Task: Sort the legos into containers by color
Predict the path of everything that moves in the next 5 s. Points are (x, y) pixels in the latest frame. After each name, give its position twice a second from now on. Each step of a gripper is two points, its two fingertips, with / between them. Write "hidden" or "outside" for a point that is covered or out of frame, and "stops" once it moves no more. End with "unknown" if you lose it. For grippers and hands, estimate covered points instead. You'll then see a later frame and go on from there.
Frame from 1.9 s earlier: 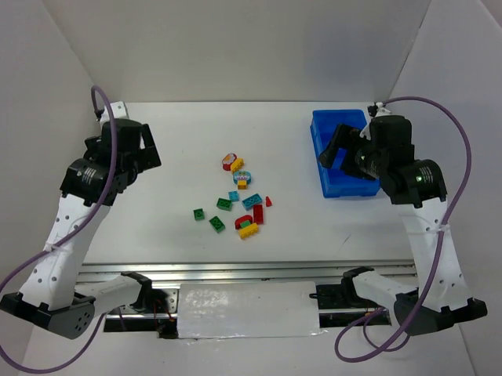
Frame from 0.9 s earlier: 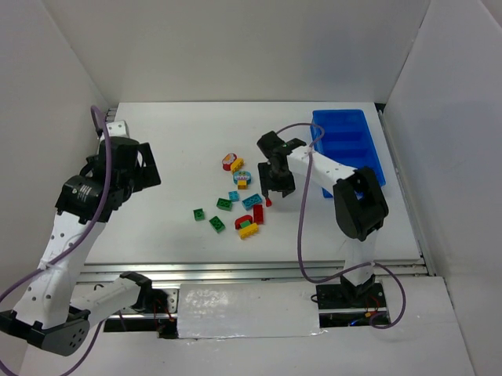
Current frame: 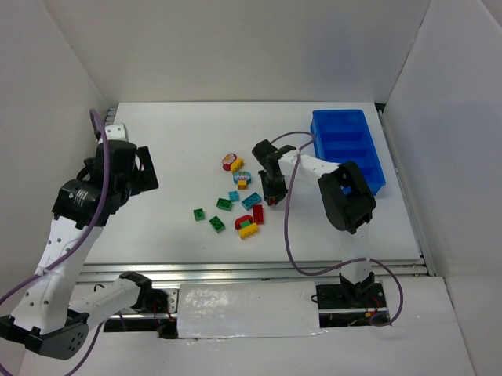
small red lego piece: (272, 201) (301, 164) (346, 170) hidden hidden hidden hidden hidden (332, 183) (332, 183) hidden
long red lego brick: (258, 214) (258, 214) (258, 214) (258, 214) (258, 214) (258, 214) (258, 214) (281, 200) (345, 175) (359, 171) hidden
robot's left gripper: (116, 183)/(149, 176) (118, 183)/(151, 176) (120, 183)/(153, 178) (122, 183)/(155, 178) (123, 182)/(156, 176) (126, 180)/(159, 175) (125, 181)/(158, 175) (125, 181)/(158, 176) (126, 181)/(159, 176) stops
robot's right gripper: (270, 204)/(274, 203) (299, 164)/(304, 165) (346, 172)/(350, 175) (340, 172)/(356, 181) (295, 170)/(314, 175) (249, 208)/(267, 207) (251, 214)/(266, 212) (271, 205)/(280, 205) (343, 166)/(351, 171) (361, 166)/(366, 172) (342, 151)/(361, 167)

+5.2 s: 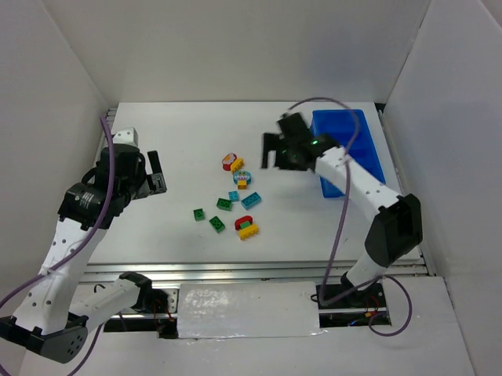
curved red lego brick: (243, 221) (243, 221) (243, 221) hidden (233, 201) (237, 194) (240, 186) (239, 184) (246, 189) (247, 196) (250, 193)
small bright green lego brick: (245, 225) hidden hidden hidden hidden hidden hidden (242, 191) (249, 198) (248, 205) (251, 203)
long yellow lego brick: (248, 231) (248, 231) (248, 231) (250, 234) hidden (238, 201) (239, 200) (241, 200) (248, 206) (246, 214) (250, 212)
robot's left gripper: (129, 185)/(161, 179) (129, 185)/(161, 179) (132, 185)/(163, 179) (136, 184)/(167, 179) (187, 184)/(210, 180) (226, 193)/(243, 191) (235, 197)/(243, 196) (236, 191)/(243, 192) (243, 198)/(247, 202) (244, 204)/(245, 209) (246, 205)/(247, 210)
robot's right gripper: (264, 166)/(289, 168) (230, 230)/(254, 220) (237, 237)/(261, 227) (240, 237)/(257, 229) (232, 218)/(248, 208) (232, 208)/(248, 198) (231, 208)/(248, 198) (240, 204)/(262, 192) (258, 206)/(270, 194) (253, 209)/(257, 197) (249, 203)/(252, 195)

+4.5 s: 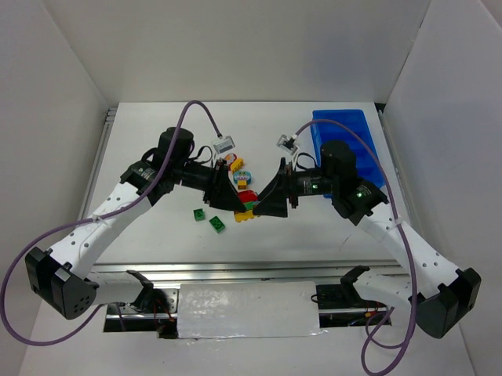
curved red lego brick: (247, 196) (250, 193) (252, 191) (257, 184) (262, 177) (274, 153) (279, 139) (271, 142) (261, 149) stops
small bright green lego brick: (248, 205) (251, 203) (254, 200) (257, 194) (261, 186) (271, 162) (275, 147) (267, 151) (260, 157) stops
long yellow lego brick: (246, 215) (250, 212) (254, 209) (257, 202) (261, 194) (269, 170) (271, 155) (264, 160) (256, 168) (255, 170) (243, 193)
robot's left gripper: (244, 204)/(245, 209) (246, 206)/(247, 211) (250, 200)/(251, 205) (253, 189)/(257, 199) (246, 172)/(255, 180) (245, 166)/(249, 175) (256, 167)/(257, 177) (259, 156)/(262, 165) (261, 155)/(262, 160) (261, 156)/(262, 163) (261, 160)/(262, 164)
robot's right gripper: (253, 209)/(257, 197) (249, 203)/(252, 195) (253, 196)/(253, 191) (256, 190)/(257, 186) (263, 181)/(265, 178) (277, 157)/(280, 155) (282, 141)/(284, 140) (272, 148)/(273, 146) (262, 156)/(263, 154) stops

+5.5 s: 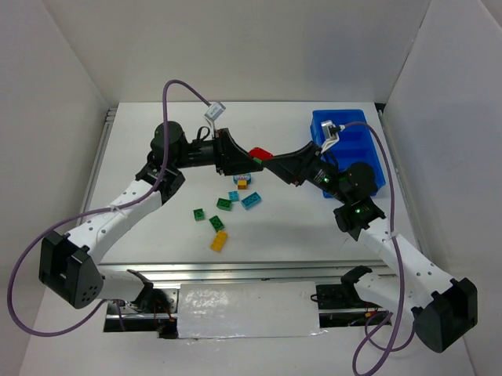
curved red lego brick: (261, 154) (261, 160) (262, 164) (281, 148) (300, 131) hidden (354, 170) (346, 177) (339, 179) stops
small bright green lego brick: (256, 162) (256, 167) (257, 174) (256, 176) (246, 177) (234, 179) (232, 181) (236, 178) (251, 168) (291, 157) (333, 152)
robot's left gripper: (261, 164)/(262, 167) (261, 169)/(262, 172) (260, 175)/(260, 180) (258, 180)/(258, 185) (239, 175)/(246, 179) (228, 180)/(236, 184) (227, 181)/(234, 184) (227, 181)/(234, 184) (234, 177)/(241, 180) (294, 155)/(301, 158) (326, 153)/(333, 155)
robot's right gripper: (263, 160)/(264, 158) (263, 164)/(266, 161) (261, 170)/(264, 167) (275, 160)/(279, 157) (340, 149)/(347, 156) (354, 164)/(360, 171) (351, 168)/(358, 175) (347, 163)/(361, 180) (320, 145)/(336, 161) (352, 154)/(368, 177) (341, 184)/(355, 203)

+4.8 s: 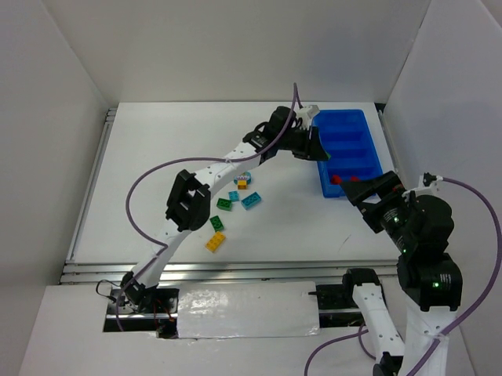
small bright green lego brick: (327, 155) (347, 146) (344, 152) (340, 159) (340, 160) (340, 160) (340, 160) (340, 160) hidden hidden (340, 160)
long light blue lego brick: (251, 201) (251, 201) (251, 201) (251, 201) (251, 201) (251, 201) (251, 201) (253, 199) (273, 186) (297, 168) (328, 142)
robot's left gripper: (321, 157)/(327, 159) (341, 145)/(348, 148) (331, 150)/(339, 154) (328, 145)/(345, 153) (252, 122)/(276, 124) (146, 168)/(174, 158) (133, 200)/(162, 191) (136, 201)/(165, 194) (138, 199)/(167, 193) (139, 199)/(168, 193) (143, 200)/(172, 195)
robot's right gripper: (343, 181)/(358, 200) (340, 196)/(354, 213) (339, 202)/(354, 219) (339, 204)/(355, 221) (325, 201)/(341, 218) (261, 189)/(287, 198) (248, 188)/(270, 198) (248, 195)/(265, 204) (256, 202)/(263, 206) (321, 149)/(326, 156) (336, 134)/(340, 141)

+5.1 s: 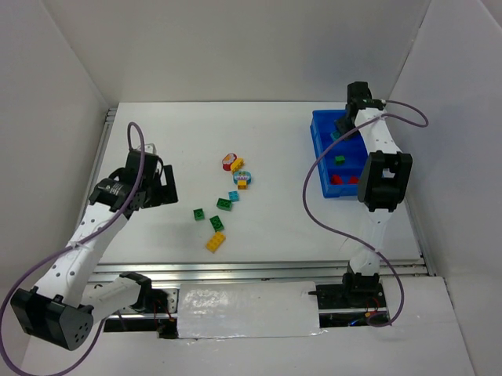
long light blue lego brick: (338, 134) (337, 146) stops
dark green lego brick: (224, 204) (224, 204) (224, 204) (224, 204) (224, 204) (224, 204) (225, 204) (252, 194) (312, 171) (350, 158) (345, 163)
robot's left gripper: (144, 200)/(172, 196) (145, 200)/(173, 196) (148, 205)/(176, 201) (147, 206)/(175, 200) (141, 205)/(169, 198) (141, 206)/(170, 199) (141, 206)/(170, 199) (141, 206)/(170, 199) (146, 203)/(174, 197) (154, 204)/(181, 199) (167, 200)/(192, 194)
robot's right gripper: (339, 132)/(343, 139) (336, 120)/(346, 137) (270, 125)/(291, 136) (218, 206)/(238, 200) (210, 202)/(227, 190) (213, 205)/(225, 194) (220, 209)/(227, 203) (237, 168)/(245, 166) (347, 151)/(354, 157) (349, 151)/(359, 161) (327, 133)/(343, 147)

